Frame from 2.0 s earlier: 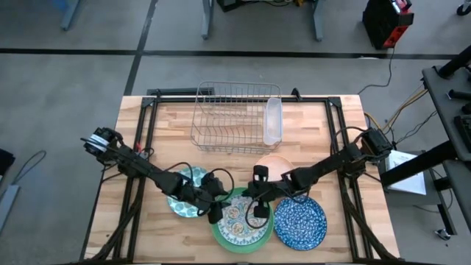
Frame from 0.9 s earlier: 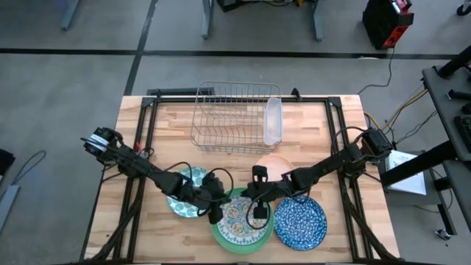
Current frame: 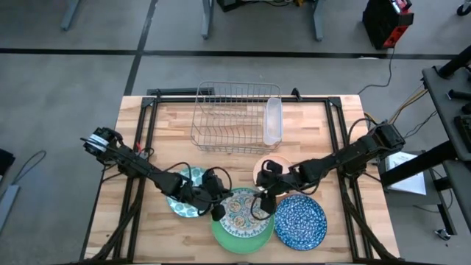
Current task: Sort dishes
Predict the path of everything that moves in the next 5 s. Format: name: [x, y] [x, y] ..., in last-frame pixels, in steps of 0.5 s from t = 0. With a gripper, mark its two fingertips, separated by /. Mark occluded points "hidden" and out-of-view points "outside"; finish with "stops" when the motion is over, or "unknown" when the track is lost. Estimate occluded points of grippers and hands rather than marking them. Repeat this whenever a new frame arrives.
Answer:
floral patterned plate: [244, 213] [244, 213] [243, 213] [240, 210] [235, 205] [224, 198] [200, 188] [194, 189] [193, 189] [192, 191] [192, 193]
left gripper: [232, 191]/[233, 195] [233, 191]/[235, 194] [234, 191]/[235, 194] [234, 191]/[234, 198] [231, 191]/[232, 199] [219, 190]/[219, 193] [194, 181]/[194, 184] [188, 181]/[188, 184] [187, 181]/[187, 184] [187, 183]/[187, 186] [186, 186]/[186, 188]
right gripper: [255, 193]/[255, 196] [253, 194]/[253, 201] [246, 193]/[245, 205] [242, 192]/[241, 203] [239, 190]/[236, 199] [236, 182]/[231, 193] stops

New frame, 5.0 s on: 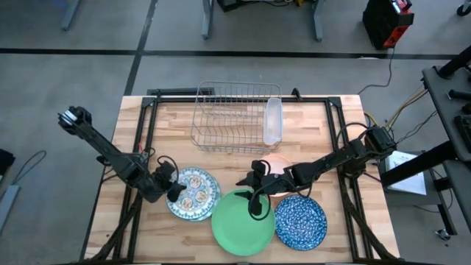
left gripper: [186, 186]/[186, 188] [187, 189]/[187, 191] [187, 189]/[187, 192] [185, 189]/[186, 193] [179, 187]/[182, 193] [177, 185]/[181, 193] [178, 187]/[183, 195] [192, 189]/[198, 203] [202, 192]/[209, 207] [205, 188]/[210, 202] [205, 184]/[211, 197]
right gripper: [235, 184]/[234, 194] [235, 184]/[234, 194] [235, 184]/[234, 194] [235, 184]/[234, 194] [237, 185]/[237, 196] [240, 188]/[242, 199] [249, 199]/[252, 210] [256, 194]/[257, 204] [251, 188]/[251, 197] [243, 189]/[243, 196] [241, 185]/[242, 190]

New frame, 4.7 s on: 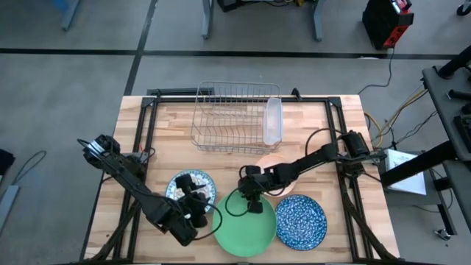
green plate: [244, 224] [239, 210] [234, 197] [229, 183] [228, 181] [229, 172] [235, 146] [253, 143] [254, 139] [251, 132] [234, 109]
left gripper: [205, 185]/[210, 199] [206, 183]/[211, 196] [206, 180]/[213, 192] [206, 177]/[214, 189] [210, 171]/[213, 181] [210, 160]/[212, 167] [218, 141]/[220, 144] [235, 137]/[237, 140] [235, 134]/[237, 137] [231, 128]/[234, 131] [220, 111]/[223, 114]
right gripper: [241, 191]/[241, 196] [241, 181]/[242, 186] [241, 171]/[243, 176] [241, 160]/[244, 166] [241, 158]/[243, 165] [247, 146]/[242, 156] [266, 157]/[263, 172] [271, 177]/[272, 190] [277, 191]/[282, 202] [279, 195]/[285, 205] [277, 187]/[281, 199]

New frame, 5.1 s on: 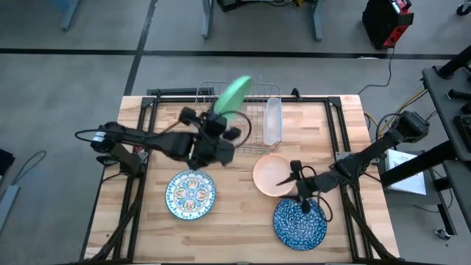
green plate: [230, 103] [204, 93] [201, 92] [204, 97] [205, 102] [206, 103] [206, 102] [205, 103] [205, 105] [205, 112] [206, 118]
wire dish rack: [236, 118] [236, 118] [236, 118] [236, 118] [236, 118] [236, 118] [236, 118] [236, 118] [236, 118] [235, 119] [229, 124]
left gripper: [217, 107]/[220, 110] [200, 94]/[203, 96] [198, 93]/[201, 96] [200, 97]/[203, 99] [200, 101]/[203, 103] [202, 103]/[205, 105] [202, 103]/[205, 105] [202, 103]/[205, 105] [201, 104]/[206, 106] [200, 109]/[208, 112] [200, 115]/[208, 117]
right gripper: [276, 185]/[280, 197] [273, 176]/[274, 188] [272, 163]/[271, 174] [268, 159]/[267, 170] stops

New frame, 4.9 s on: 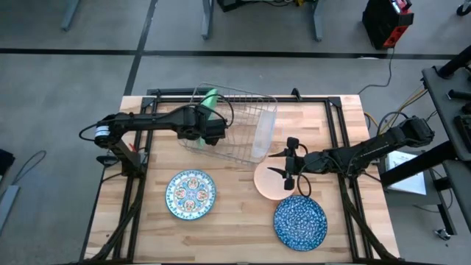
left gripper: [200, 115]/[208, 117] [199, 112]/[207, 115] [199, 110]/[207, 113] [198, 107]/[208, 111] [197, 109]/[210, 116] [196, 120]/[210, 129] [194, 140]/[208, 148] [197, 168]/[203, 178] [197, 181]/[196, 198] [199, 181]/[196, 199] [207, 187]/[206, 195]
right gripper: [268, 156]/[266, 167] [266, 161]/[266, 172] [263, 162]/[264, 171] [259, 160]/[259, 165] [258, 154]/[258, 157] [263, 148]/[263, 151] [273, 154]/[273, 158] [284, 164]/[284, 169] [295, 174]/[296, 181] [303, 185]/[304, 192] [306, 194]/[307, 201]

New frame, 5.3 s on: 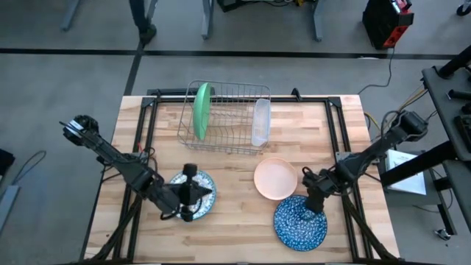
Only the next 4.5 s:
blue speckled plate: [300, 222] [300, 222] [300, 222] [297, 223] [294, 226] [293, 228] [291, 230] [280, 203] [272, 184] [269, 175]
left gripper: [211, 190]/[211, 192] [247, 201]/[247, 204] [269, 218]/[267, 223] [272, 227]/[269, 234] [271, 226]/[269, 234] [274, 225]/[271, 236] [281, 225]/[274, 241] [245, 204]/[246, 207] [245, 182]/[244, 193] [248, 174]/[249, 189]
right gripper: [307, 199]/[309, 205] [315, 206]/[320, 215] [316, 212]/[322, 221] [313, 215]/[317, 223] [308, 219]/[310, 224] [302, 220]/[303, 222] [301, 219]/[302, 222] [288, 191]/[288, 196] [280, 176]/[283, 184] [276, 169]/[279, 176]

